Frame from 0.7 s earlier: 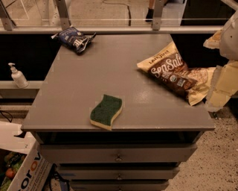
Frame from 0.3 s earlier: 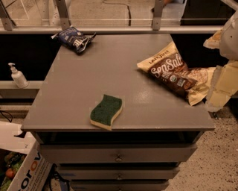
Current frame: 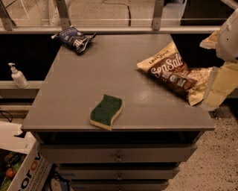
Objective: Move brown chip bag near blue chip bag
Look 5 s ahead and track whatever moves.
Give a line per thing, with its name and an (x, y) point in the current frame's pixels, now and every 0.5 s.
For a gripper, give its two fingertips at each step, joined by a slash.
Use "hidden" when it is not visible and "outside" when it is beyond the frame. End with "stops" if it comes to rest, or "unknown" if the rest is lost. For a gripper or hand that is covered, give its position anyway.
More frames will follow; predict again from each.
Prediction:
brown chip bag: (181, 73) (181, 73) (181, 73) (181, 73) (181, 73) (179, 69) (177, 66) (173, 64) (168, 62) (163, 56) (162, 56)
robot gripper: (200, 45)/(206, 108) (190, 46)/(194, 104) (183, 47)/(187, 100) (179, 48)/(183, 96) (179, 50)/(183, 95) (177, 60)/(180, 87) (177, 64)/(178, 80) (175, 62)/(174, 72) (168, 56)/(168, 62) (161, 47)/(161, 54) (161, 47)/(160, 54)

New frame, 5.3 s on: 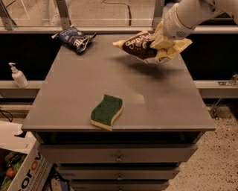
brown chip bag: (152, 47) (143, 41) (133, 40) (123, 43) (116, 44) (112, 44) stops
robot gripper: (151, 39)/(151, 46) (142, 33)/(141, 40) (132, 33)/(133, 40) (123, 37)/(124, 43) (116, 39)/(118, 46) (113, 40)/(114, 47) (111, 41)/(113, 47) (111, 38)/(115, 51) (109, 27)/(120, 62) (119, 19)/(128, 62) (134, 16)/(138, 61)

